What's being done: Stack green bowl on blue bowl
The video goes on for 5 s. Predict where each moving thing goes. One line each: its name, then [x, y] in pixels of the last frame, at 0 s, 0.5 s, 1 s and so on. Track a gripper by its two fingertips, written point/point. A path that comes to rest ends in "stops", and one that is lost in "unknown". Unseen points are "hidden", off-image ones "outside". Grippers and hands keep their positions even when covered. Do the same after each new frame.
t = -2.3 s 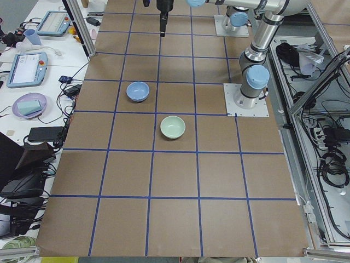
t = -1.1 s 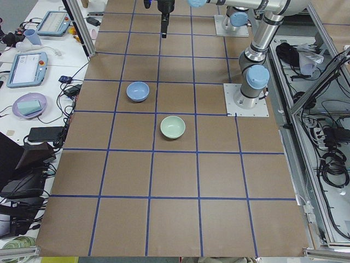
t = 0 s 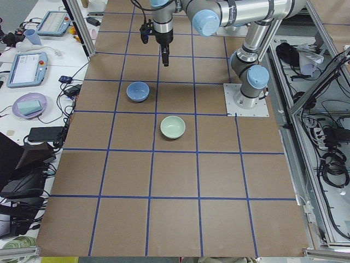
robot's left gripper: [167, 68]/[167, 54] [173, 97]/[173, 81] [177, 123]/[177, 107] [174, 140]/[174, 124] [172, 145]/[173, 130] [173, 146]/[174, 131] [173, 146]/[175, 131] [174, 145]/[175, 131] [174, 143]/[175, 134] [175, 141]/[175, 137] [174, 140]/[175, 137]

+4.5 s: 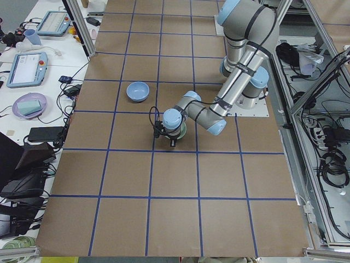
green bowl: [174, 128] [173, 128] [174, 127] [174, 125] [168, 117] [158, 105] [146, 90] [139, 82] [136, 81] [136, 83] [136, 85]
robot's left gripper: [175, 141]/[175, 137] [174, 140]/[175, 137] [174, 140]/[175, 137] [173, 135]/[173, 134] [167, 127]/[167, 126] [153, 113]/[153, 112] [145, 98]/[145, 97] [139, 96]/[139, 95] stops

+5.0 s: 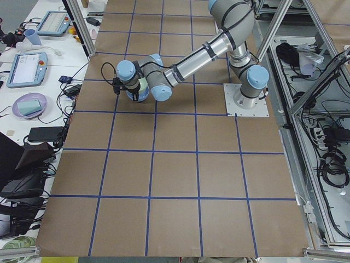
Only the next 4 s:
robot's left gripper: [137, 96]/[137, 95] [137, 97]/[137, 96] [138, 101]/[137, 91] [138, 94]/[138, 80] [144, 70]/[145, 58] [157, 47]/[157, 35] [163, 42]/[163, 30] stops

